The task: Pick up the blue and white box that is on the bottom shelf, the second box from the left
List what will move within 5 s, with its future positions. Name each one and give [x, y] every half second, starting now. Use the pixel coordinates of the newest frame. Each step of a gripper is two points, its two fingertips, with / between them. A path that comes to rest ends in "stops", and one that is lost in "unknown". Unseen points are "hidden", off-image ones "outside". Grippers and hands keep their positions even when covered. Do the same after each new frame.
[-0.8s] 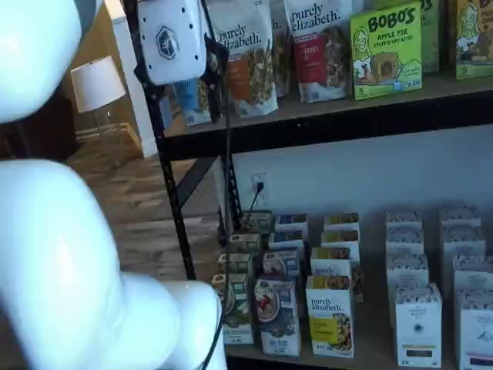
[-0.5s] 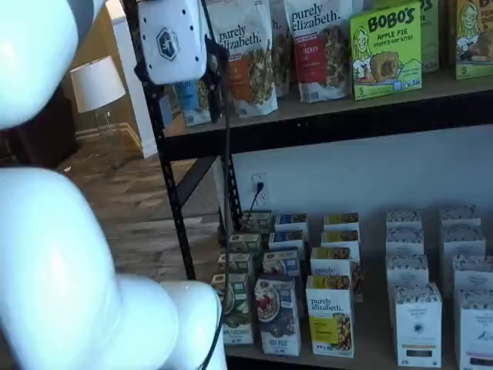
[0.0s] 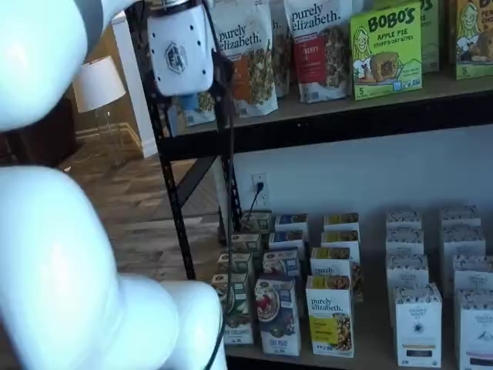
gripper: [176, 128]/[220, 125] [188, 160]/[229, 157] [194, 188]/[234, 187] [201, 216]/[238, 214] [206, 236]/[241, 235] [205, 251]/[239, 253] [210, 264]/[243, 265] [220, 274]/[252, 274] [228, 283]/[259, 281] [228, 290]/[259, 290] [229, 296]/[258, 296]

